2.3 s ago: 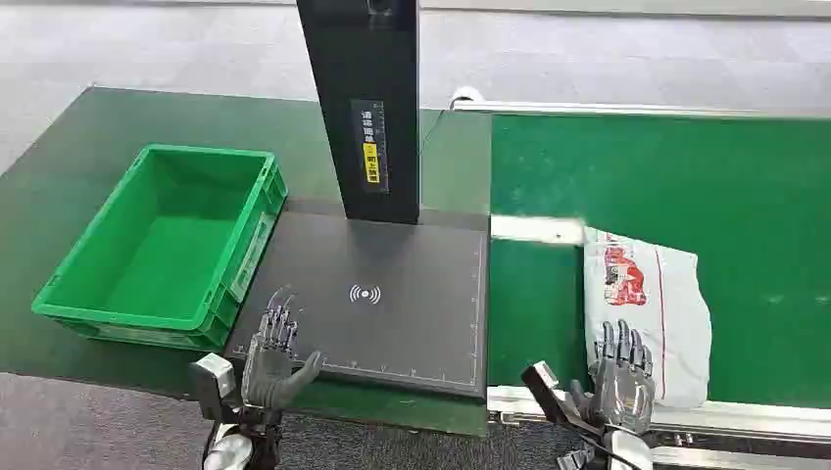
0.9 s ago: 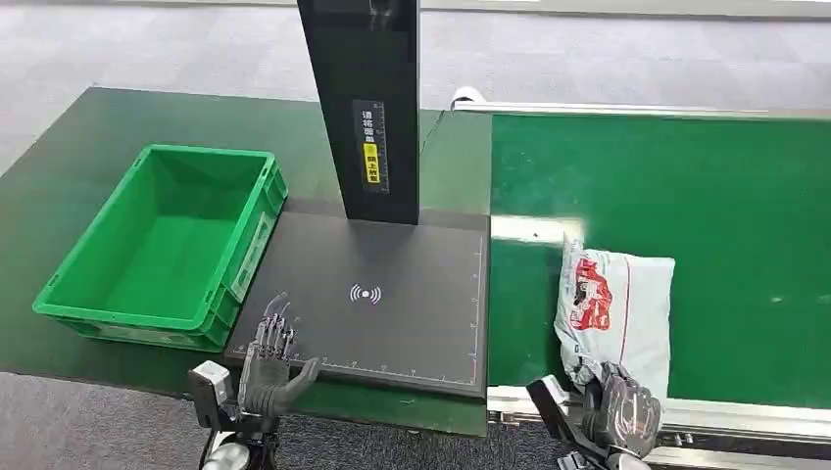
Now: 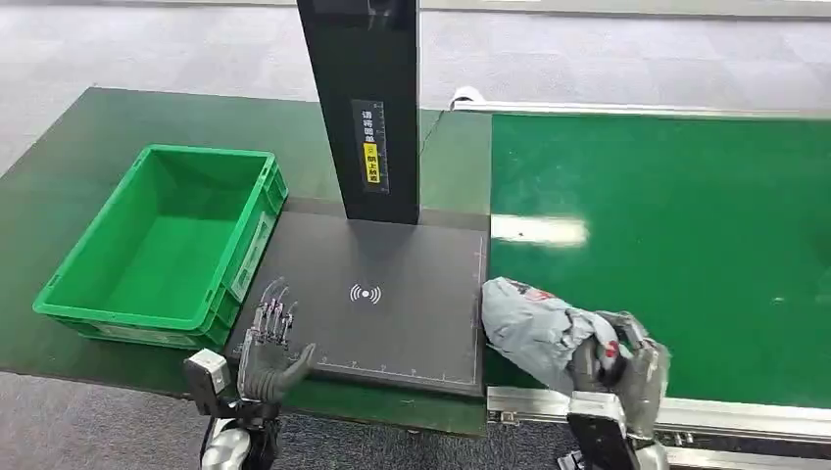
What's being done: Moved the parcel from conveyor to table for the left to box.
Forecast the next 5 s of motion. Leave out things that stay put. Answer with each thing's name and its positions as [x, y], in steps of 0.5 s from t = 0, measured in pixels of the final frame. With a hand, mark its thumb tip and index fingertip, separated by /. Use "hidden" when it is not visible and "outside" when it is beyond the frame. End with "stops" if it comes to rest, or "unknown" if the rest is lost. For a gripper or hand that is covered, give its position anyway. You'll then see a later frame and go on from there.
white plastic parcel with red print: [556, 334] [499, 323] [455, 312] [430, 312] [420, 317] [417, 317] stops
large white parcel with red print: hidden hidden hidden hidden [828, 264] [826, 266] [824, 269] [822, 274] [820, 279] [819, 284] [818, 289]
left robot hand: [312, 345]/[284, 283] [313, 338]/[282, 274] [312, 337]/[280, 272] [313, 337]/[280, 273] [316, 337]/[283, 275] [314, 339]/[283, 277] [311, 341]/[282, 278] [308, 343]/[277, 277] [305, 343]/[267, 272] [319, 350]/[279, 274] [358, 368]/[327, 288]
right robot hand: [588, 340]/[602, 314] [501, 327]/[520, 293] [457, 306]/[471, 271] [415, 308]/[427, 276] [376, 333]/[390, 306] [381, 328]/[401, 280] [418, 314]/[438, 241] [528, 298]/[534, 226] [581, 330]/[591, 272] [574, 349]/[579, 293] [570, 343]/[574, 287]

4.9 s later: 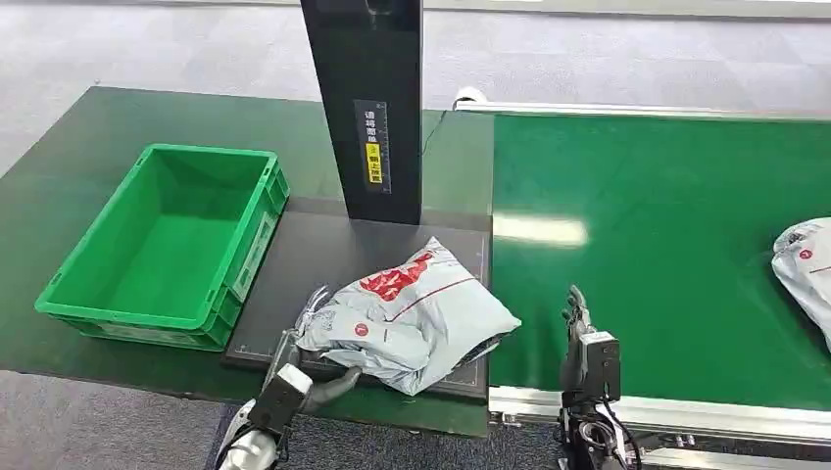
white plastic parcel with red print: [413, 316] [411, 317] [410, 317] [386, 307] [290, 258] [156, 176] [91, 127] [168, 204] [203, 220] [190, 228] [177, 235]
large white parcel with red print: [818, 288] [818, 292] [817, 295] [816, 298] [813, 300] [808, 301] [801, 301] [793, 301] [785, 302] [777, 301] [770, 299]
left robot hand: [358, 370]/[325, 288] [356, 358]/[338, 288] [353, 345]/[351, 288] [331, 314]/[332, 274] [243, 238]/[227, 214] [116, 146]/[89, 121] [61, 107]/[31, 79] [171, 196]/[127, 163] [218, 214]/[165, 168] [200, 206]/[128, 153] [181, 198]/[91, 138]
right robot hand: [570, 343]/[574, 287] [570, 342]/[575, 285] [570, 341]/[577, 283] [571, 342]/[578, 284] [571, 346]/[579, 288] [570, 349]/[577, 290] [569, 351]/[574, 291] [577, 359]/[582, 297] [593, 371]/[601, 309] [604, 377]/[615, 315] [615, 383]/[629, 321]

